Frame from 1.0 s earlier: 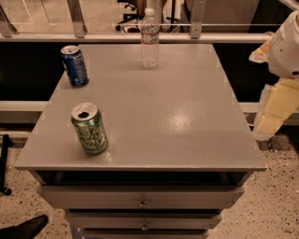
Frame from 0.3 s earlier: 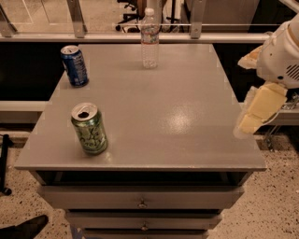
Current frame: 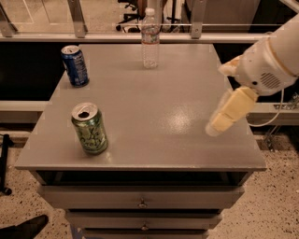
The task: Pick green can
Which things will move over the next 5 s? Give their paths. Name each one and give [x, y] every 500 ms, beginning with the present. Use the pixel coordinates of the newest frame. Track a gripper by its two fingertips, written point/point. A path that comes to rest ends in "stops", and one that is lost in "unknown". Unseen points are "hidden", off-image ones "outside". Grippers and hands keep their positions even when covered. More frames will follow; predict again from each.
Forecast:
green soda can: [89, 129] [89, 129] [89, 129] [89, 129] [89, 129] [89, 129] [89, 128] [88, 126] [89, 125] [110, 111] [130, 98]
robot gripper: [209, 132]/[220, 69] [169, 124]/[187, 67] [143, 124]/[166, 69] [125, 128]/[151, 72] [101, 137]/[128, 80] [86, 146]/[115, 87] [76, 145]/[102, 95] [69, 139]/[88, 104] [67, 134]/[86, 107] [88, 119]/[107, 94] [109, 103]/[128, 80]

